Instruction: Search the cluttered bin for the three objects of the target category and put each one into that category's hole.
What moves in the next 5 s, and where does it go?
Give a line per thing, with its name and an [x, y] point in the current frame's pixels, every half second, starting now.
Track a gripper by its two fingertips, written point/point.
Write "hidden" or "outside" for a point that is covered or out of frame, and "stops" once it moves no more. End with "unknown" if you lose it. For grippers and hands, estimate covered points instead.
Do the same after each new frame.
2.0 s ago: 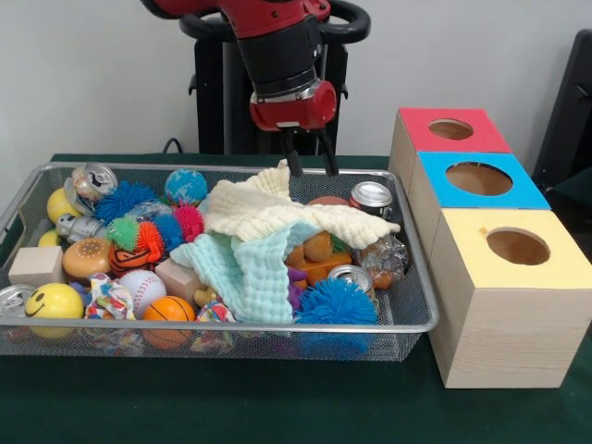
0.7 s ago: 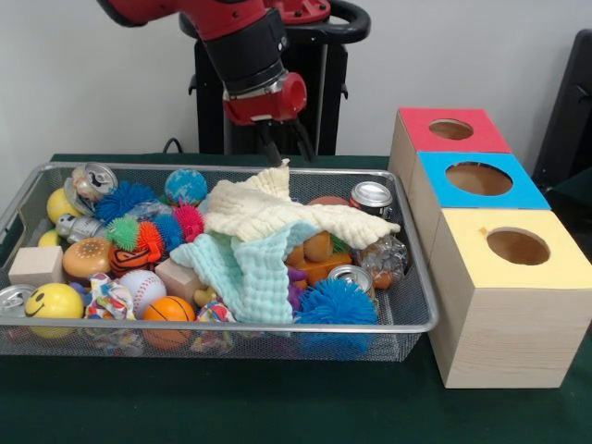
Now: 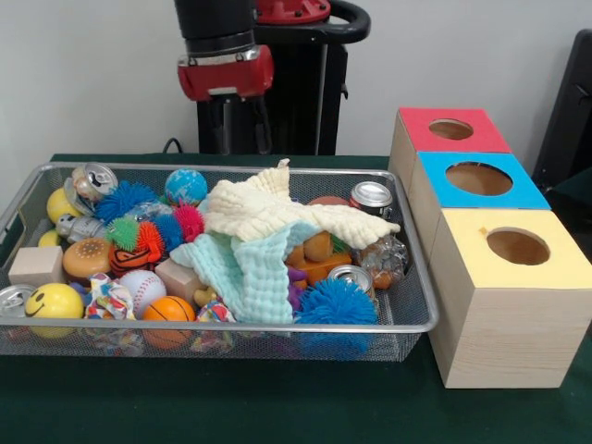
gripper: [255, 151]/[223, 153] [198, 163]/[163, 163] [154, 183]/[119, 182] [146, 202]/[112, 201] [152, 205]/[118, 205] [151, 205]/[117, 205] [165, 211]/[132, 212] [193, 220]/[159, 222] [173, 220]/[140, 221] [159, 218]/[126, 219] [178, 222]/[145, 224]

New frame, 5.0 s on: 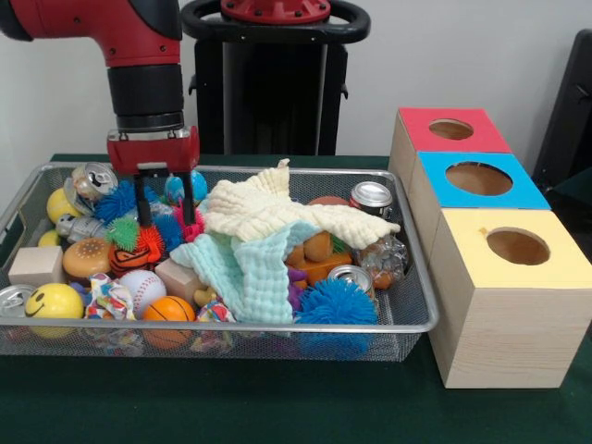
gripper: [180, 223]/[148, 225] [198, 232]/[166, 234] [205, 232]/[173, 235] [184, 221]/[151, 223] [174, 211]/[140, 212] [175, 215]/[141, 216] [166, 225]/[133, 226] [155, 223]/[121, 224] [126, 198]/[94, 197] [142, 174]/[111, 174] [172, 172]/[140, 174]

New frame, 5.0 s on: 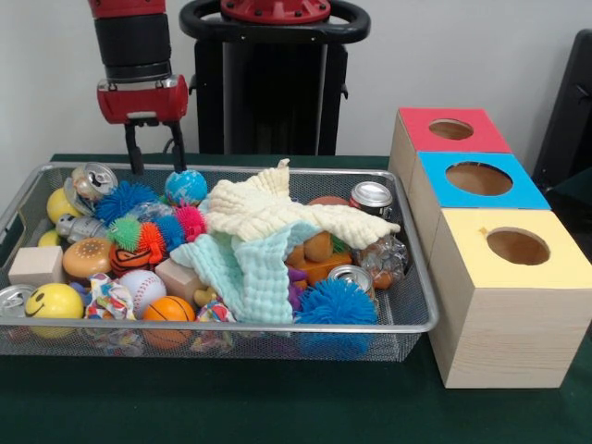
gripper: [173, 172]/[141, 174] [186, 175]/[155, 178] [187, 181]/[157, 185] [185, 182]/[156, 186] [180, 182]/[151, 185] [162, 188]/[133, 191] [162, 201]/[133, 204] [163, 209]/[133, 212] [160, 214]/[130, 217] [166, 217]/[137, 220] [172, 222]/[142, 225]

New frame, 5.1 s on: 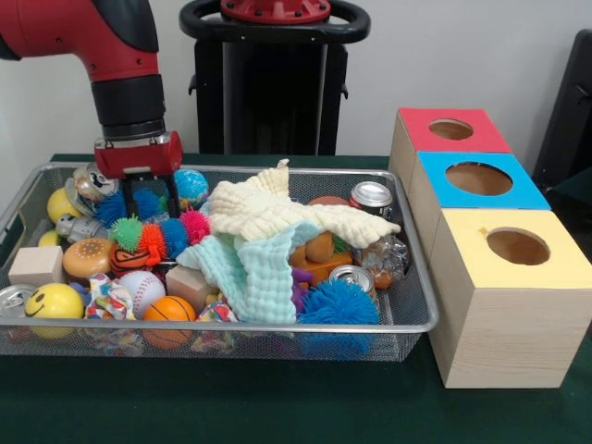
gripper: [171, 223]/[141, 226] [170, 225]/[140, 228] [171, 228]/[142, 231] [160, 238]/[160, 238] [165, 241]/[165, 241] [152, 221]/[152, 221] [134, 202]/[134, 202] [158, 207]/[158, 207] [176, 219]/[176, 219] [165, 218]/[165, 218] [174, 217]/[164, 217]

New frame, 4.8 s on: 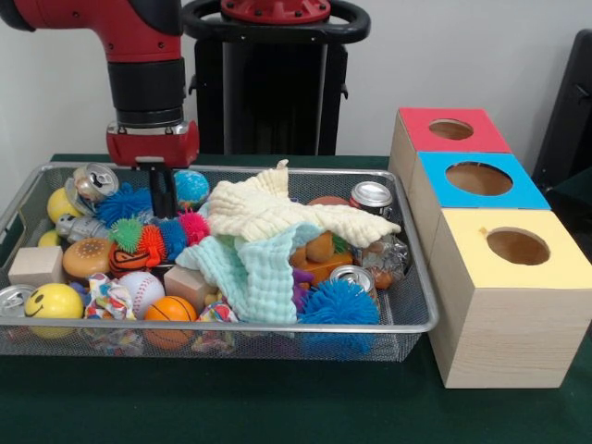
crumpled clear plastic bottle: [155, 220] [155, 220] [155, 220] [155, 220] [155, 220] [155, 220] [154, 219] [154, 220] [154, 222] [152, 229] [149, 233]
multicolored spiky caterpillar toy: [160, 236] [160, 236] [160, 236] [160, 236] [160, 236] [160, 236] [160, 236] [160, 236] [158, 239] [154, 245] [151, 249]
gripper: [163, 217]/[163, 217] [190, 215]/[158, 215] [198, 207]/[166, 207] [184, 197]/[155, 197] [196, 204]/[167, 205] [203, 213]/[175, 214] [181, 217]/[154, 218] [176, 223]/[150, 225] [191, 229]/[164, 231] [183, 242]/[155, 243] [178, 246]/[150, 248]

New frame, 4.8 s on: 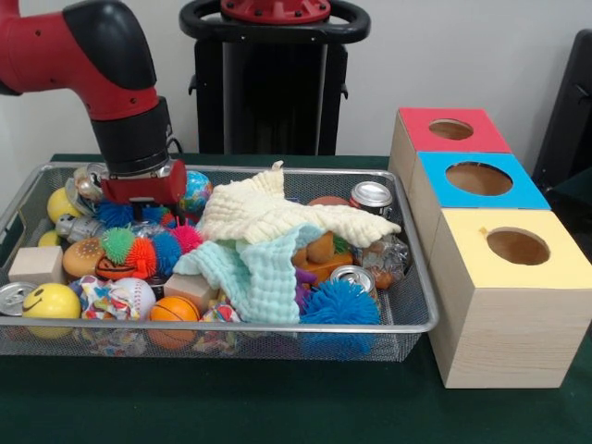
crumpled clear plastic bottle: [150, 233] [147, 234] [141, 232] [134, 230] [129, 229] [129, 230] [130, 230] [130, 229] [130, 225] [130, 222] [138, 219]
gripper: [180, 245]/[152, 247] [175, 248]/[148, 250] [170, 245]/[142, 247] [163, 240]/[134, 242] [160, 239]/[131, 242] [161, 240]/[132, 242] [146, 241]/[146, 241] [144, 239]/[144, 239] [149, 221]/[149, 221] [149, 208]/[149, 208] [156, 203]/[156, 203]

